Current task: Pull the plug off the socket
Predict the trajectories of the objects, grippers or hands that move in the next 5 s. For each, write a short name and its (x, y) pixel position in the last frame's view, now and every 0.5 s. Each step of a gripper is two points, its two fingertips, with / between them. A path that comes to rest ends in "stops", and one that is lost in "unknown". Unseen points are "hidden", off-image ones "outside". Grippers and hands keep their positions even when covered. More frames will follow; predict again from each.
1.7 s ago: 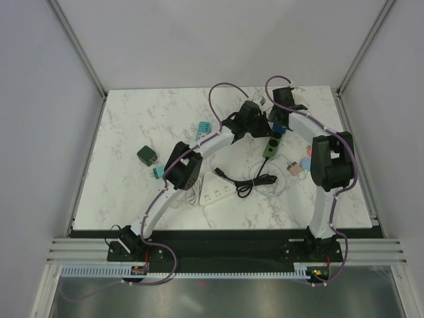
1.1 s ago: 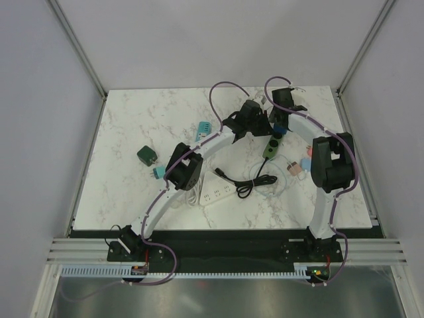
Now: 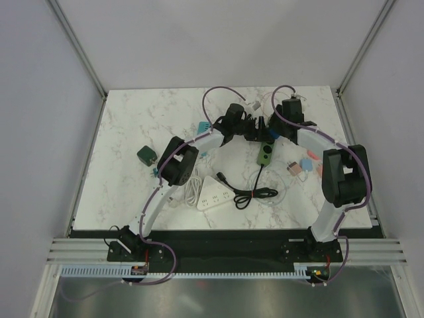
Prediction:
green power strip: (270, 141) (270, 141) (274, 141) (277, 142) (279, 142) (281, 143) (280, 143) (280, 142) (283, 143) (283, 143) (279, 141)
blue cube plug adapter: (274, 133) (274, 134) (279, 133) (282, 134) (284, 135) (286, 136) (288, 136) (288, 136) (290, 136) (290, 135) (287, 134)
robot's left gripper: (266, 140)/(274, 141) (266, 141)/(271, 141) (270, 141)/(276, 140) (270, 143)/(276, 142) (271, 144)/(276, 143) (275, 142)/(280, 141) stops
robot's right gripper: (269, 125)/(281, 131) (270, 126)/(282, 132) (276, 125)/(289, 132) (278, 128)/(290, 135) (279, 130)/(291, 137) (284, 129)/(297, 135) (286, 131)/(296, 139) (286, 131)/(297, 138) (286, 132)/(299, 138) (289, 133)/(299, 141) (285, 131)/(297, 137)

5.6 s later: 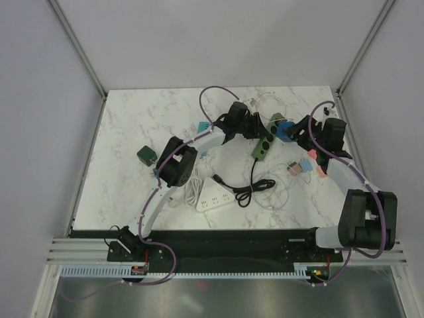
blue cube plug adapter: (286, 131) (301, 139) (298, 147) (302, 139) stops
robot's right gripper: (285, 130)/(294, 137) (296, 136)/(308, 143) (294, 145)/(306, 153) (298, 118)/(315, 129) (286, 109)/(300, 120) (280, 112)/(290, 121) (278, 124)/(287, 132) (279, 121)/(287, 128) (281, 121)/(285, 125) (278, 122)/(282, 126) (282, 124)/(286, 129)

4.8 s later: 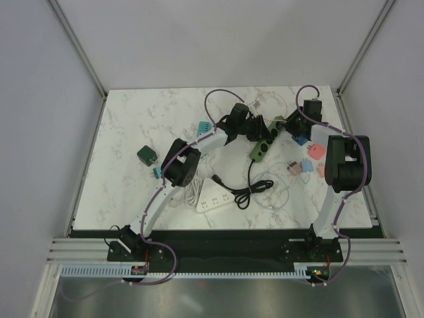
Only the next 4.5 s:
grey charger plug with pink cable: (282, 125) (284, 125) (286, 125) (288, 126) (296, 125) (302, 116) (297, 112) (302, 118) (306, 123) (306, 123)
robot's left gripper: (268, 140)/(273, 139) (271, 141)/(275, 140) (271, 141)/(275, 139) (269, 140)/(274, 138) (268, 141)/(273, 139) (266, 142)/(274, 142) (255, 138)/(262, 138) (250, 136)/(257, 134) (230, 156)/(239, 154) (213, 197)/(219, 198)
robot's right gripper: (281, 124)/(285, 128) (286, 126)/(289, 131) (285, 124)/(291, 128) (286, 126)/(290, 131) (295, 123)/(300, 127) (304, 111)/(309, 115) (300, 115)/(313, 123) (313, 109)/(332, 120) (284, 137)/(305, 146) (254, 175)/(269, 180)

